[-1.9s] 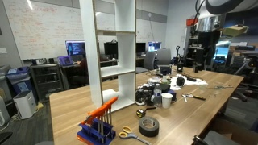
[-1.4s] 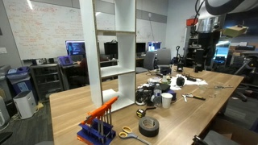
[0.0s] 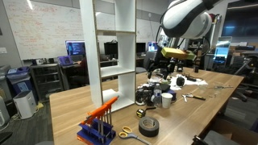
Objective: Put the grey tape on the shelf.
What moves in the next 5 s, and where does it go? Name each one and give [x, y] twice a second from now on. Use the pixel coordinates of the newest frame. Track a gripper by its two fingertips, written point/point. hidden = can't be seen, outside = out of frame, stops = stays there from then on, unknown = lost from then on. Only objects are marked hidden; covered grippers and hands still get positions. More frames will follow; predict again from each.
grey tape roll: [149, 126] [149, 126] [149, 126] [149, 126] [149, 126] [149, 126] [149, 126] [149, 126] [148, 125] [147, 115] [146, 97]
gripper: [164, 79]/[150, 79] [163, 91]/[149, 92] [162, 98]/[148, 100] [158, 102]/[145, 103] [160, 113]/[146, 115] [160, 119]/[147, 121] [162, 120]/[149, 123] [161, 124]/[152, 126] [157, 125]/[154, 126] [156, 118]/[153, 118] [155, 100]/[152, 100]

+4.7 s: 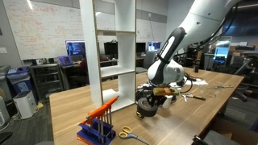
grey tape roll: [147, 108] [144, 86] [140, 58] [135, 43] [128, 45] [124, 49] [121, 52] [118, 55] [117, 57] [119, 66] [121, 68]
gripper: [156, 110]/[153, 110] [153, 89]/[150, 89] [149, 62]/[146, 60] [143, 48]/[140, 47] [136, 49]/[133, 48] [131, 58]/[128, 56] [127, 60]/[124, 59] [124, 62]/[121, 60] [123, 64]/[121, 62] [125, 64]/[118, 60] [127, 63]/[116, 59]

